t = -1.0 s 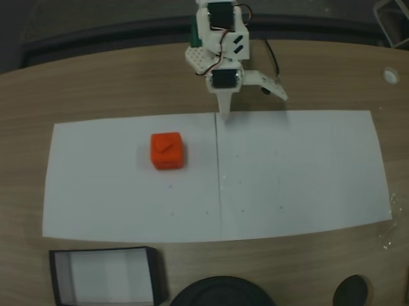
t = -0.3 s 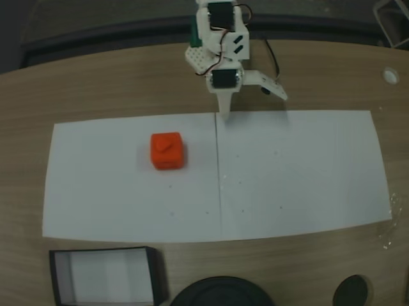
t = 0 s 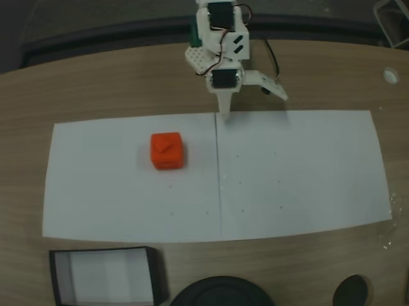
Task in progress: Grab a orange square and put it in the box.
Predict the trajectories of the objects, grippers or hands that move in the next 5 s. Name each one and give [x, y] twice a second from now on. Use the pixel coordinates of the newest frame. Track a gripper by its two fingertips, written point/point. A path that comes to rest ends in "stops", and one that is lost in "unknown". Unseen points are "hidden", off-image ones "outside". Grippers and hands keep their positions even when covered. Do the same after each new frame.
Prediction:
orange cube: [167, 151] [167, 151] [167, 151] [167, 151] [163, 165] [153, 199] [143, 233] [99, 256] [87, 265] [87, 264] [85, 273]
gripper: [228, 132]/[228, 132] [213, 137]/[215, 135] [169, 121]/[180, 117] [150, 151]/[168, 123] [160, 158]/[174, 129] [152, 175]/[159, 161] [142, 227]/[149, 223] [83, 273]/[93, 265] [74, 281]/[85, 275] [77, 275]/[96, 264] [77, 275]/[104, 259]

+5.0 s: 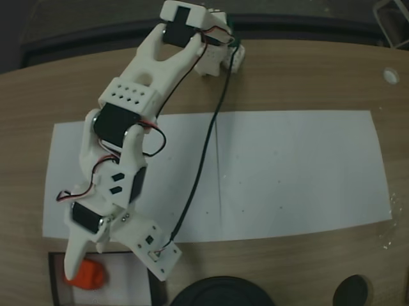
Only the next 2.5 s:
gripper: [77, 275]/[104, 259] [110, 255]/[111, 255] [190, 92]/[190, 92] [209, 6]/[209, 6] [209, 64]/[209, 64] [209, 130]/[209, 130]

